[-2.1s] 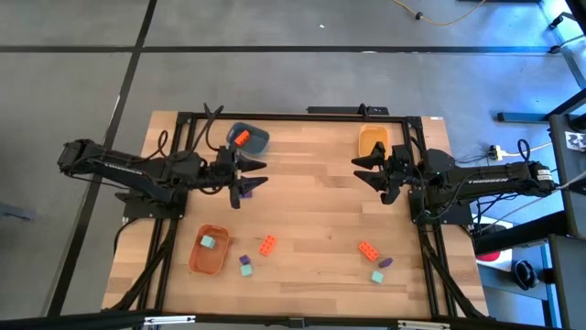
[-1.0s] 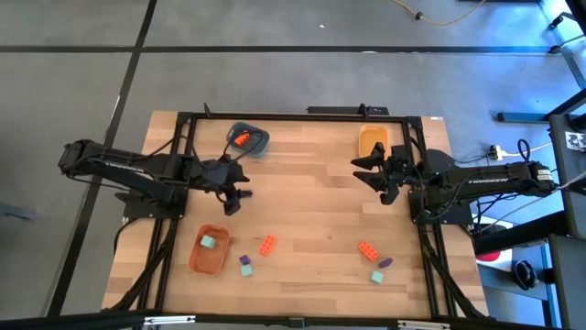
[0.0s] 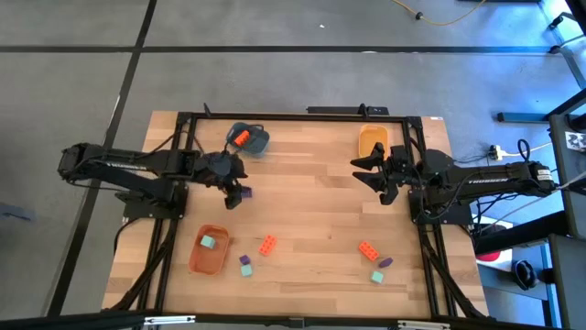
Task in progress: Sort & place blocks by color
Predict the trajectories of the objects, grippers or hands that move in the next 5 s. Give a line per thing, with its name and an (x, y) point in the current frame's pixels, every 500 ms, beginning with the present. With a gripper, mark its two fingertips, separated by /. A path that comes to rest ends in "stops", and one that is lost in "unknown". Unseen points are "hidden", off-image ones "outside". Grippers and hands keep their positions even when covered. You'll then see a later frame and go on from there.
purple rounded block: (246, 192) (246, 192) (246, 192) (246, 192) (252, 181) (261, 165) (265, 156) (287, 163) (305, 171) (314, 178) (314, 178)
robot's left gripper: (247, 177)/(250, 188) (244, 181)/(247, 193) (241, 187)/(244, 200) (241, 188)/(242, 201) (242, 193)/(242, 198) (263, 160)/(265, 164) (267, 152)/(269, 156) (282, 154)/(284, 159) (314, 174)/(315, 179) stops
robot's right gripper: (353, 173)/(351, 162) (353, 173)/(351, 163) (351, 175)/(349, 165) (351, 175)/(349, 165) (351, 175)/(349, 165) (352, 174)/(350, 163) (352, 174)/(350, 163) (344, 169)/(343, 160) (320, 176)/(319, 165) (314, 179)/(314, 165) (314, 182)/(313, 169)

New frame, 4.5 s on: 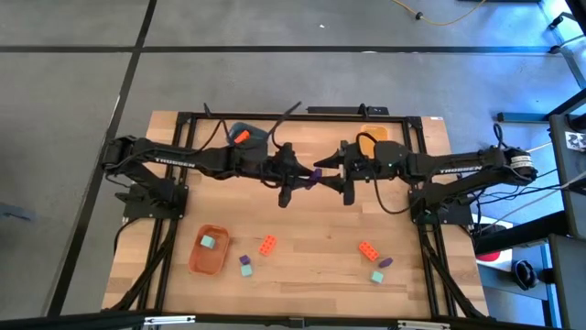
purple rounded block: (314, 178) (314, 178) (314, 178) (334, 170) (344, 166) (353, 156) (366, 147) (372, 147) stops
robot's left gripper: (316, 177)/(316, 182) (316, 176)/(316, 182) (315, 174)/(316, 182) (283, 153)/(285, 166) (266, 159)/(267, 171) (266, 159)/(267, 172) (265, 158)/(267, 171) (265, 156)/(267, 168) (265, 155)/(267, 167) (265, 155)/(267, 167) (266, 159)/(267, 172)
robot's right gripper: (314, 179)/(314, 165) (314, 182)/(313, 169) (314, 178)/(314, 172) (339, 170)/(340, 164) (343, 165)/(345, 159) (346, 160)/(349, 155) (365, 137)/(370, 133) (366, 142)/(372, 140) (368, 144)/(374, 142) (367, 144)/(374, 143) (362, 131)/(369, 129)

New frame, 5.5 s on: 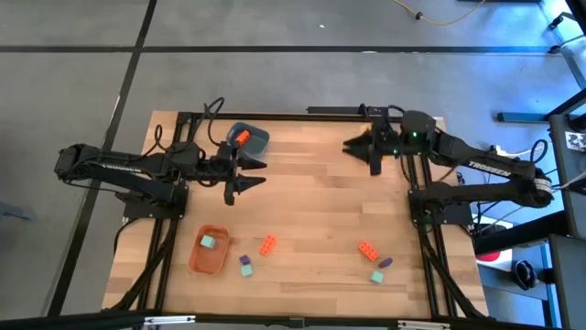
purple rectangular block: (244, 259) (244, 259) (244, 259) (244, 259) hidden hidden hidden hidden (249, 171) (268, 167) (289, 163)
robot's left gripper: (267, 166)/(266, 179) (267, 166)/(266, 179) (266, 174)/(265, 187) (253, 221)/(252, 236) (248, 250)/(250, 264) (245, 248)/(247, 262) (245, 250)/(247, 260) (245, 254)/(246, 259) (244, 212)/(245, 215) (268, 154)/(269, 156) (285, 163)/(285, 164)
robot's right gripper: (342, 153)/(343, 146) (344, 173)/(340, 164) (345, 183)/(341, 173) (344, 184)/(340, 174) (342, 185)/(339, 175) (342, 186)/(339, 175) (342, 186)/(339, 175) (342, 186)/(339, 175) (342, 185)/(339, 174) (332, 181)/(331, 169) (312, 181)/(313, 155)

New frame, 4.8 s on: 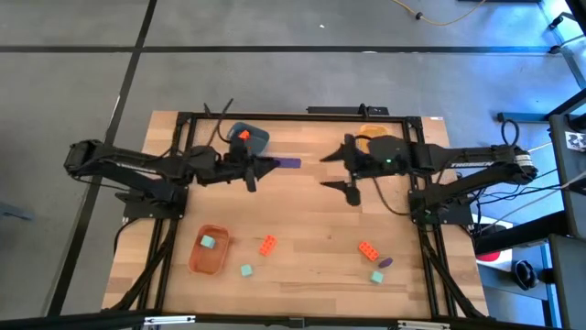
purple rectangular block: (287, 162) (293, 164) (295, 163) (295, 162) (305, 159) (323, 156) (343, 157) (360, 151) (372, 140) hidden hidden
robot's left gripper: (280, 160)/(281, 162) (287, 162)/(288, 163) (288, 160)/(288, 161) (287, 160)/(288, 160) (282, 152)/(284, 154) (257, 147)/(259, 153) (257, 158)/(259, 166) (259, 153)/(261, 160) stops
robot's right gripper: (320, 183)/(320, 161) (302, 177)/(304, 154) (298, 169)/(300, 152) (299, 165)/(300, 157) (305, 166)/(306, 158) (327, 158)/(329, 151) (347, 166)/(350, 159) (365, 154)/(370, 150) (372, 147)/(377, 145) (368, 155)/(375, 153) (367, 156)/(379, 151)

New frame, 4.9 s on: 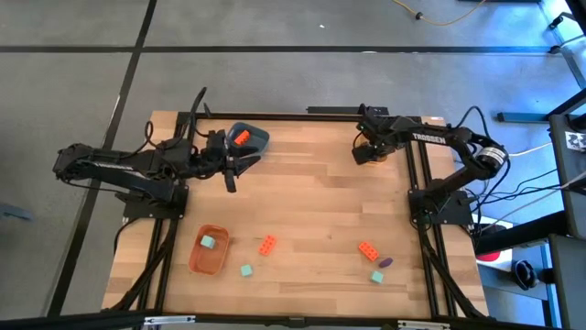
robot's right gripper: (367, 157)/(379, 153) (361, 146)/(371, 139) (356, 160)/(352, 146) (356, 167)/(350, 154) (355, 217)/(346, 206) (385, 248)/(376, 232) (394, 265)/(384, 251) (391, 267)/(380, 254) (389, 266)/(383, 258) (391, 259)/(389, 256) (344, 209)/(343, 206)

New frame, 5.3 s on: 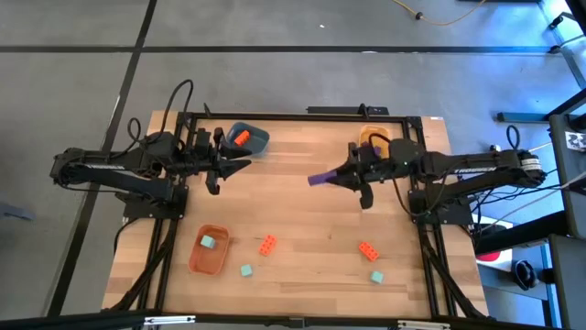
purple oval block: (322, 178) (323, 171) (323, 171) hidden hidden hidden (372, 145) hidden hidden hidden hidden
robot's right gripper: (326, 180)/(326, 177) (327, 173)/(326, 170) (327, 173)/(326, 170) (359, 125)/(361, 123) (374, 137)/(377, 135) (376, 140)/(379, 139) (377, 136)/(380, 135) (374, 140)/(378, 139) (372, 141)/(381, 139) (366, 130)/(379, 124) (367, 157)/(362, 146)

